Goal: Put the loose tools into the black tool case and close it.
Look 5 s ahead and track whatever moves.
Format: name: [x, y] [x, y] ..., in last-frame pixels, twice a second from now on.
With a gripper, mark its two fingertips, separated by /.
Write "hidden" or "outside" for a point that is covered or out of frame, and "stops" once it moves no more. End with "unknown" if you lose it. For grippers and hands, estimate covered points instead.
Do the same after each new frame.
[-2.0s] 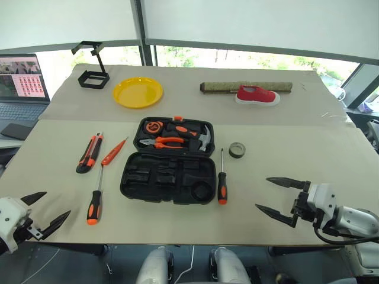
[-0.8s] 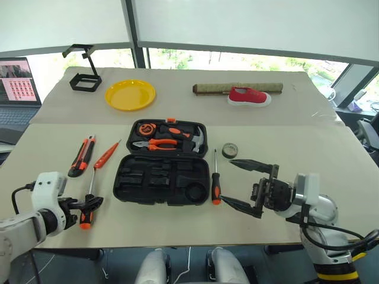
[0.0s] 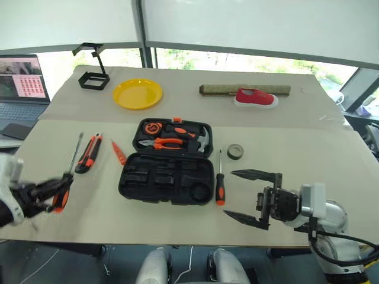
black and orange flathead screwdriver: [66, 179] [139, 163] [156, 162] [166, 161] [165, 161] [165, 163] [165, 164] [163, 164] stops
black and orange Phillips screwdriver: [220, 180] [218, 180] [220, 180] [225, 180] [223, 180] [222, 181] [222, 181] [221, 180] [221, 180] [223, 179] [235, 173]
left gripper: [66, 177]/[73, 179] [132, 161]/[133, 166] [151, 158]/[150, 165] [158, 157]/[157, 166] [164, 157]/[163, 162] [164, 157]/[163, 161] [155, 161]/[155, 170] [127, 168]/[128, 197] [129, 169]/[131, 199] [130, 171]/[131, 201] [137, 170]/[137, 201]
right gripper: [230, 172]/[223, 211] [245, 163]/[233, 194] [248, 161]/[233, 190] [243, 166]/[229, 196] [241, 172]/[228, 201] [242, 170]/[228, 197] [251, 174]/[235, 199] [275, 203]/[256, 220] [232, 185]/[214, 201] [239, 184]/[219, 196] [238, 173]/[220, 182]

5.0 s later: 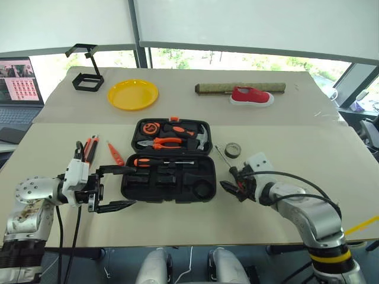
black tool case: [170, 161] [172, 161] [166, 161] [164, 162] [162, 163] [159, 164] [159, 165] [159, 165] [160, 165] [159, 165] [162, 165]
black and orange flathead screwdriver: [161, 163] [163, 163] [157, 163] [155, 164] [153, 165] [151, 166] [151, 166] [150, 167] [152, 166] [151, 167] [155, 166]
black and orange Phillips screwdriver: [235, 173] [256, 179] [184, 171] [179, 169] [176, 172] [174, 174] [174, 174] [173, 175] [175, 175] [175, 175] [178, 175]
orange voltage tester pen: [115, 154] [118, 154] [110, 156] [108, 156] [107, 157] [107, 157] [107, 157] [106, 158] [107, 157] [107, 157] [111, 156]
orange and black utility knife: [86, 155] [88, 154] [79, 158] [78, 159] [76, 160] [75, 160] [75, 160] [75, 161] [76, 160] [75, 160] [80, 159]
left gripper: [137, 170]/[137, 201] [133, 170]/[136, 201] [105, 182]/[117, 208] [106, 183]/[118, 209] [107, 179]/[119, 206] [108, 177]/[121, 204] [107, 177]/[120, 203] [105, 177]/[120, 201] [93, 176]/[112, 196] [31, 208]/[61, 208] [60, 173]/[85, 169]
right gripper: [238, 173]/[220, 182] [261, 179]/[253, 186] [185, 167]/[184, 173] [179, 166]/[180, 172] [175, 169]/[176, 175] [174, 170]/[175, 178] [171, 171]/[172, 177] [167, 171]/[168, 176] [166, 171]/[168, 176] [231, 149]/[219, 173] [232, 133]/[219, 163]

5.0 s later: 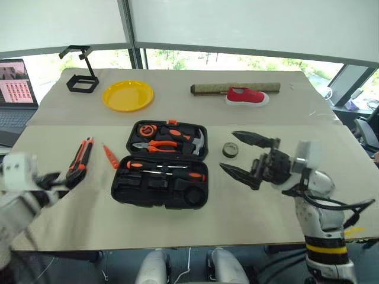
orange voltage tester pen: [111, 156] [110, 157] [113, 156] [110, 158] [128, 147] [143, 166] [144, 175] stops
left gripper: [60, 173]/[85, 169] [108, 156]/[120, 154] [111, 149]/[120, 149] [108, 150]/[114, 152] [126, 139]/[131, 144] [141, 164]/[140, 170] [143, 174]/[140, 180] [146, 173]/[143, 182] [149, 169]/[147, 185] [151, 171]/[148, 175] [151, 173]/[149, 176]
right gripper: [232, 133]/[219, 163] [218, 135]/[208, 167] [215, 137]/[206, 169] [214, 136]/[205, 169] [221, 136]/[212, 169] [222, 153]/[214, 186] [217, 160]/[210, 192] [215, 163]/[207, 195] [211, 166]/[204, 198] [210, 170]/[204, 203] [210, 170]/[204, 203]

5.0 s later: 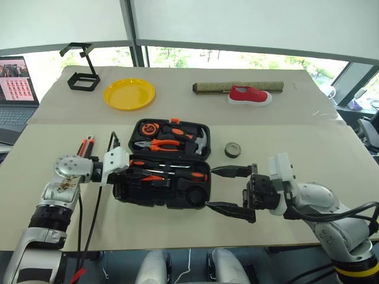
orange voltage tester pen: [146, 177] [141, 179] [143, 177] [144, 177] [139, 179] [142, 178] [142, 178] [142, 178] [142, 179] [142, 181] [142, 185]
orange and black utility knife: [82, 156] [77, 160] [81, 159] [82, 158] [78, 160] [87, 149] [135, 195] [141, 193] [147, 192] [148, 196] [149, 202]
left gripper: [151, 173]/[149, 176] [140, 166]/[137, 172] [52, 195]/[75, 193] [40, 176]/[68, 173] [71, 164]/[92, 163] [85, 149]/[98, 150] [129, 188]/[129, 207] [135, 185]/[135, 204] [142, 183]/[141, 202] [146, 181]/[141, 204] [152, 172]/[137, 204]
right gripper: [210, 170]/[204, 203] [213, 160]/[205, 193] [216, 159]/[207, 193] [217, 154]/[207, 186] [214, 154]/[203, 185] [223, 160]/[213, 192] [227, 177]/[225, 214] [223, 180]/[220, 217] [219, 184]/[214, 220] [216, 183]/[212, 219] [214, 182]/[210, 215]

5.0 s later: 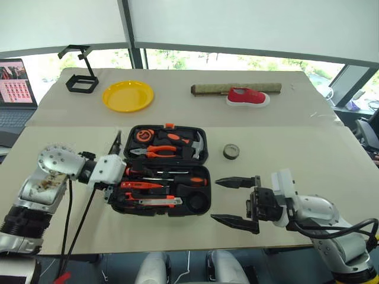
roll of black tape: [232, 152] [232, 152] [232, 152] [230, 152] [227, 151] [231, 151] [232, 155] [216, 177] [200, 198] stops
left gripper: [152, 172]/[137, 204] [154, 189]/[153, 194] [151, 192]/[149, 198] [139, 181]/[141, 192] [121, 157]/[129, 179] [130, 159]/[136, 182] [135, 166]/[141, 193] [131, 178]/[133, 208] [126, 190]/[126, 223] stops
right gripper: [214, 182]/[210, 215] [214, 179]/[208, 212] [215, 177]/[210, 209] [235, 174]/[226, 201] [263, 165]/[247, 184] [231, 142]/[223, 162] [228, 150]/[224, 163] [213, 170]/[212, 186] [197, 191]/[199, 209] [198, 192]/[203, 216] [199, 194]/[207, 222]

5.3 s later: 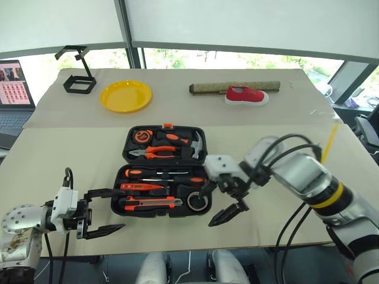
black tool case: [163, 172] [162, 172] [166, 173] [181, 177] [197, 182] [195, 183] [194, 182] [192, 180] [192, 173] [193, 181] [194, 197]
black and orange flathead screwdriver: [154, 173] [153, 173] [156, 175] [171, 178] [185, 183] [183, 184] [182, 183] [181, 181] [180, 177] [180, 177] hidden
black and orange Phillips screwdriver: [178, 180] [177, 181] [181, 182] [195, 187] [211, 192] [209, 191] [207, 191] [206, 189] [205, 185] [205, 186] hidden
orange voltage tester pen: [142, 187] [141, 187] [145, 189] [159, 193] [175, 197] [174, 199] [172, 197] [171, 195] [169, 191] [169, 191] hidden
orange and black utility knife: [151, 204] [150, 204] [154, 205] [168, 210] [185, 216] [185, 216] [183, 214] [181, 212] [179, 208] [179, 208] hidden
roll of black tape: [198, 201] [197, 201] [201, 204] [216, 210] [233, 215] [233, 214] [231, 212] [229, 210] [227, 206] [227, 208] hidden
left gripper: [126, 192]/[126, 225] [120, 174]/[120, 188] [124, 162]/[125, 164] [143, 166]/[143, 168] [158, 172]/[158, 174] [137, 164]/[151, 170] [144, 160]/[154, 165] [157, 157]/[159, 160] [147, 150]/[150, 153] [136, 160]/[140, 167] [133, 183]/[140, 197]
right gripper: [200, 195]/[208, 225] [205, 170]/[209, 183] [212, 160]/[212, 163] [220, 171]/[220, 174] [234, 174]/[234, 178] [250, 159]/[240, 171] [241, 157]/[233, 166] [228, 157]/[226, 161] [232, 154]/[230, 157] [243, 168]/[240, 177] [252, 188]/[246, 204]

